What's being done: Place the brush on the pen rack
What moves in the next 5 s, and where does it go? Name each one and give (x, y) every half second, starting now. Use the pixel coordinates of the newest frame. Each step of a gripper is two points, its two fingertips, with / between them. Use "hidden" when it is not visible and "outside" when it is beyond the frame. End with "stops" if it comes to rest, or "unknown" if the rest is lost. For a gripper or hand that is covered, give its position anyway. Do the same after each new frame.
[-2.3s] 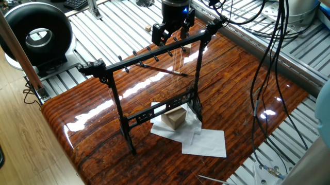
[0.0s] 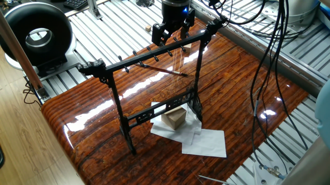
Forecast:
gripper: (162, 52)/(182, 41) (162, 52)/(182, 41) (162, 52)/(182, 41) (162, 52)/(182, 41) (172, 43)/(172, 43) (171, 32)/(172, 32) (171, 31)/(171, 31) (169, 32)/(169, 32) (167, 37)/(167, 37) (165, 42)/(166, 41) (163, 47)/(166, 43)

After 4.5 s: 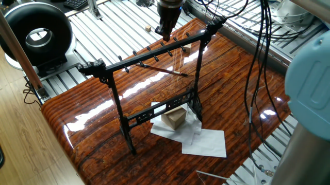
gripper: (165, 41)/(166, 40) (163, 46)/(166, 42) (162, 51)/(167, 44) (162, 53)/(167, 45) (162, 54)/(166, 46) (159, 57)/(164, 49) (159, 62)/(164, 54) (159, 67)/(164, 59) (159, 70)/(163, 62) stops

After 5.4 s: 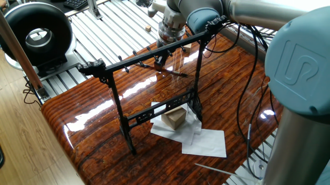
red-handled calligraphy brush: (163, 70) (163, 70) (163, 70) (163, 71) (164, 70) (164, 65) (162, 57) (161, 51) (162, 48) (161, 46) (158, 48)
gripper: (158, 71)/(162, 65) (158, 70)/(161, 66) (158, 70)/(160, 67) (158, 69)/(159, 68) (159, 69)/(159, 68) (159, 65)/(159, 65) (158, 56)/(158, 56) (158, 49)/(158, 49) (160, 47)/(160, 47) (157, 44)/(157, 44) (154, 46)/(155, 46)

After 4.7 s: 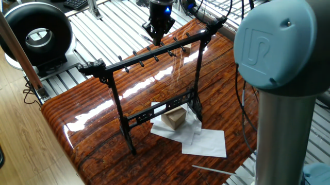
red-handled calligraphy brush: (159, 46) (157, 49) (157, 50) (156, 51) (154, 51) (152, 49) (150, 46) (149, 44) (148, 43) stops
gripper: (156, 44)/(156, 44) (154, 47)/(154, 47) (155, 50)/(155, 50) (153, 52)/(153, 52) (151, 51)/(151, 51) (149, 48)/(149, 48) (148, 46)/(148, 46) (146, 44)/(147, 44) (146, 43)/(146, 43) stops

